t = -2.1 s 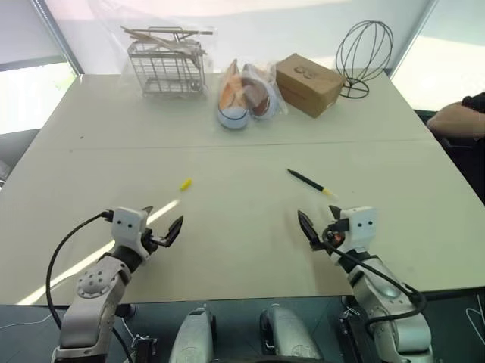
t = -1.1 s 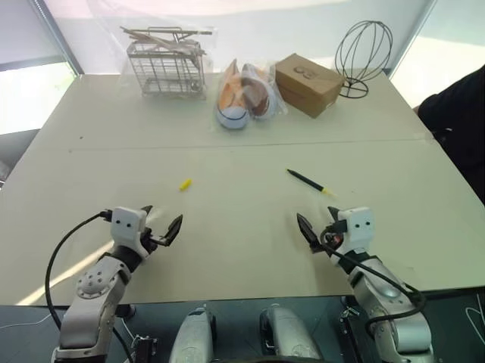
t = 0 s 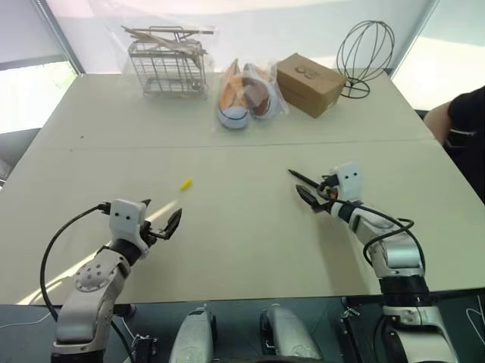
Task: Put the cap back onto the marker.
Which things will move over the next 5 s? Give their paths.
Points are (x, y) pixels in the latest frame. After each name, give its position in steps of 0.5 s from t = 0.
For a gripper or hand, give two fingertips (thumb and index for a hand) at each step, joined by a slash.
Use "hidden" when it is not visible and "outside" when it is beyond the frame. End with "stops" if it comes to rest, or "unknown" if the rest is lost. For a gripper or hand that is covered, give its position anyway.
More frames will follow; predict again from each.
black marker with yellow end: (311, 183) (312, 183) (301, 181) (277, 178) (277, 178) (281, 181) (273, 187) (261, 198) (256, 211) stops
yellow marker cap: (186, 184) (186, 184) (186, 184) (186, 184) (186, 184) (186, 184) (192, 185) (200, 190) (210, 207) (210, 206) (214, 210)
left gripper: (152, 199)/(182, 208) (151, 200)/(181, 209) (155, 192)/(184, 203) (161, 178)/(187, 194) (178, 179)/(200, 194) (182, 180)/(203, 196) (193, 182)/(201, 189) (202, 187)/(205, 193) (213, 203)/(214, 209) (212, 202)/(214, 208) (216, 206)/(217, 212)
right gripper: (296, 185)/(321, 175) (309, 189)/(324, 184) (303, 187)/(306, 184) (280, 185)/(284, 180) (280, 186)/(284, 181) (285, 190)/(289, 185) (279, 196)/(282, 190) (270, 206)/(272, 200) (266, 217)/(268, 210) stops
human hand: outside (459, 134)/(456, 143) (458, 125)/(457, 128) (446, 132)/(449, 126) (443, 131)/(445, 124) (443, 132)/(445, 125) (443, 131)/(445, 124) (445, 130)/(449, 124) (450, 133)/(458, 126) (451, 159)/(461, 147) outside

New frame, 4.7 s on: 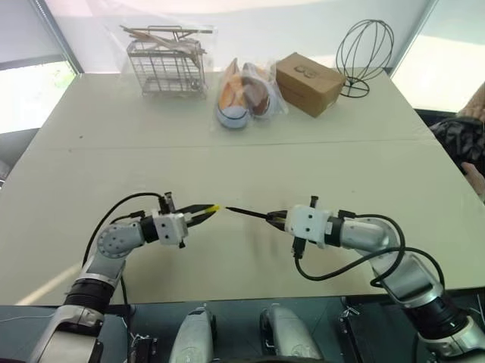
black marker with yellow end: (257, 214) (254, 214) (252, 210) (251, 213) (252, 214) (253, 210) (254, 207) (254, 205) (254, 203) (251, 206) (243, 213)
yellow marker cap: (212, 209) (215, 210) (217, 208) (219, 214) (221, 217) (223, 213) (224, 209) (224, 206) (224, 206) (221, 209) (213, 217)
left gripper: (214, 204)/(216, 211) (217, 206)/(218, 213) (220, 204)/(220, 211) (222, 210)/(222, 218) (224, 213)/(224, 220) (226, 209)/(226, 216) (227, 205)/(227, 212) (227, 203)/(227, 209) (228, 202)/(228, 209) (234, 195)/(235, 211) (240, 183)/(244, 218)
right gripper: (265, 219)/(267, 213) (264, 219)/(265, 212) (264, 214)/(265, 207) (264, 216)/(264, 209) (265, 216)/(264, 209) (266, 213)/(265, 206) (267, 209)/(266, 202) (267, 206)/(266, 200) (267, 204)/(266, 198) (262, 207)/(262, 201) (254, 214)/(253, 207)

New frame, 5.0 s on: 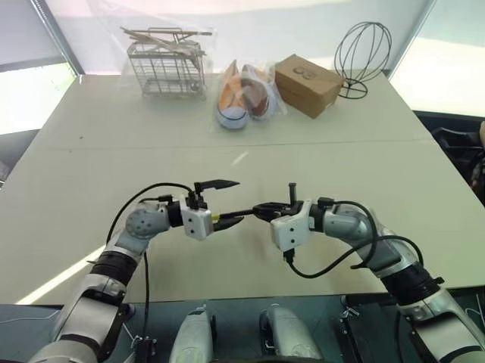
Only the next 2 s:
black marker with yellow end: (243, 213) (276, 195) (306, 190) (336, 186) (349, 184)
yellow marker cap: (213, 217) (250, 187) (287, 178) (323, 169) (338, 166)
left gripper: (240, 183)/(244, 218) (185, 184)/(203, 215) (175, 185)/(198, 207) (165, 187)/(193, 200) (162, 188)/(192, 197)
right gripper: (254, 214)/(253, 207) (286, 201)/(287, 196) (303, 198)/(316, 191) (320, 194)/(344, 187) (327, 182)/(360, 175)

